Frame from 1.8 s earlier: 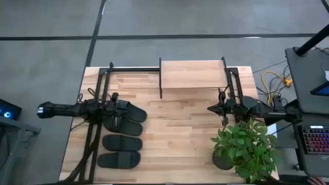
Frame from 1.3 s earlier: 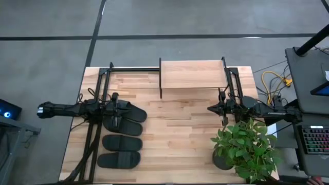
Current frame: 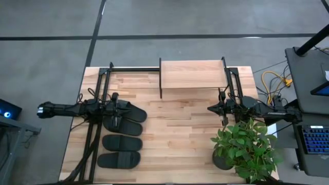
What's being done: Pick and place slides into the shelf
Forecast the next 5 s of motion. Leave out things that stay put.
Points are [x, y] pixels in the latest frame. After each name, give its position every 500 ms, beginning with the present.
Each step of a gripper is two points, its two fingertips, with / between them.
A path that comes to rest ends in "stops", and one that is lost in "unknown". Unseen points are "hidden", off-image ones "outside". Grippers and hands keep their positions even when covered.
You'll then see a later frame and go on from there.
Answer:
robot's left gripper: [133, 111]/[133, 111] [133, 111]/[133, 111] [133, 111]/[133, 111] [133, 111]/[133, 111] [132, 111]/[132, 111] [131, 105]/[131, 105] [131, 92]/[133, 98] [122, 94]/[125, 97] [112, 102]/[117, 104] [114, 105]/[119, 107] [127, 107]/[131, 109]
robot's right gripper: [207, 108]/[207, 108] [207, 108]/[207, 108] [207, 108]/[207, 108] [207, 108]/[207, 108] [208, 107]/[208, 107] [207, 100]/[208, 95] [201, 100]/[202, 94] [195, 99]/[196, 93] [190, 100]/[191, 94] stops

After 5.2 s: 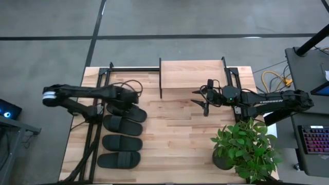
black slide sandal: [127, 111] [127, 111] [127, 111] [126, 111] [127, 109] [130, 99] [134, 94] [142, 91] [146, 91] [146, 91] [149, 89]
robot's left gripper: [124, 106]/[128, 109] [122, 104]/[126, 108] [120, 104]/[124, 107] [121, 104]/[121, 105] [122, 101]/[122, 101] [127, 93]/[127, 93] [133, 91]/[133, 91] [142, 85]/[142, 85] [145, 85]/[145, 85] [147, 84]/[147, 84] [152, 82]/[152, 82]
robot's right gripper: [190, 99]/[192, 93] [191, 100]/[192, 93] [191, 100]/[192, 93] [191, 100]/[192, 93] [191, 100]/[192, 93] [191, 107]/[190, 99] [184, 118]/[182, 109] [169, 118]/[166, 109] [163, 113]/[160, 106] [162, 110]/[160, 104] [164, 111]/[162, 103]

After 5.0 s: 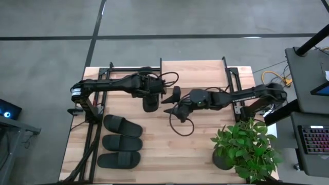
black slide sandal: [149, 89] [161, 92] [164, 92] [165, 91] [168, 90] [168, 89] [170, 87] [174, 85] [181, 90] [184, 94] [183, 94]
wooden shelf with black frame: [194, 77] [201, 78] stops
robot's left gripper: [152, 82]/[152, 82] [167, 82]/[167, 82] [166, 81]/[166, 81] [167, 79]/[167, 79] [168, 77]/[168, 77] [170, 78]/[170, 78] [170, 78]/[171, 80] [156, 74]/[157, 81] [153, 82]/[155, 88] [159, 83]/[161, 89] [166, 82]/[168, 88]
robot's right gripper: [164, 111]/[162, 103] [170, 113]/[168, 106] [169, 111]/[167, 104] [168, 110]/[166, 103] [167, 110]/[165, 103] [166, 107]/[166, 104] [166, 104]/[166, 103] [171, 100]/[171, 98] [192, 104]/[192, 101] [198, 106]/[199, 104] [197, 106]/[197, 104]

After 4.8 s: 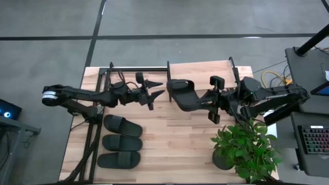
black slide sandal: [184, 95] [183, 92] [182, 90] [181, 89] [180, 93] [179, 98] [181, 99] [183, 99] [184, 98] [184, 97] [187, 88]
robot's left gripper: [163, 84]/[165, 90] [170, 82]/[172, 88] [174, 84]/[175, 85] [168, 79]/[168, 81] [164, 83]/[164, 84] [166, 86]/[166, 87] [168, 85]/[168, 86] [171, 84]/[171, 85] [172, 83]/[172, 84] [172, 82]/[172, 84] [164, 81]/[165, 89]
robot's right gripper: [197, 106]/[197, 104] [197, 107]/[197, 104] [196, 107]/[196, 104] [195, 101]/[196, 90] [198, 90]/[198, 80] [189, 92]/[188, 83] [184, 90]/[182, 81] [185, 90]/[183, 82] [186, 89]/[184, 82] [185, 84]/[185, 83] [189, 74]/[189, 74]

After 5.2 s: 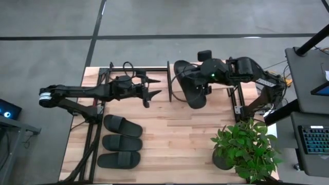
black slide sandal: [190, 84] [203, 80] [210, 77] [218, 77] [220, 76] [222, 75] [223, 74] stops
robot's left gripper: [160, 82]/[161, 90] [152, 85]/[153, 94] [151, 85]/[153, 94] [152, 86]/[154, 94] stops
robot's right gripper: [193, 71]/[193, 71] [206, 68]/[206, 68] [214, 66]/[214, 66] [221, 68]/[221, 68] [224, 68]/[224, 68] [226, 65]/[226, 65] [226, 64]/[226, 64] [226, 67]/[226, 64] [226, 69]/[227, 64] [220, 71]/[221, 65] [221, 67]/[221, 64]

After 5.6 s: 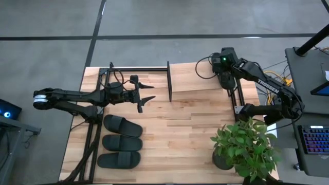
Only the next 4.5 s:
robot's right gripper: [220, 61]/[220, 61] [223, 59]/[223, 59] [223, 60]/[223, 59] [225, 63]/[226, 60] [227, 64]/[229, 58] [228, 64]/[230, 58] [227, 67]/[229, 60] [221, 68]/[222, 61] [222, 66]/[223, 64] [223, 61]/[223, 61]

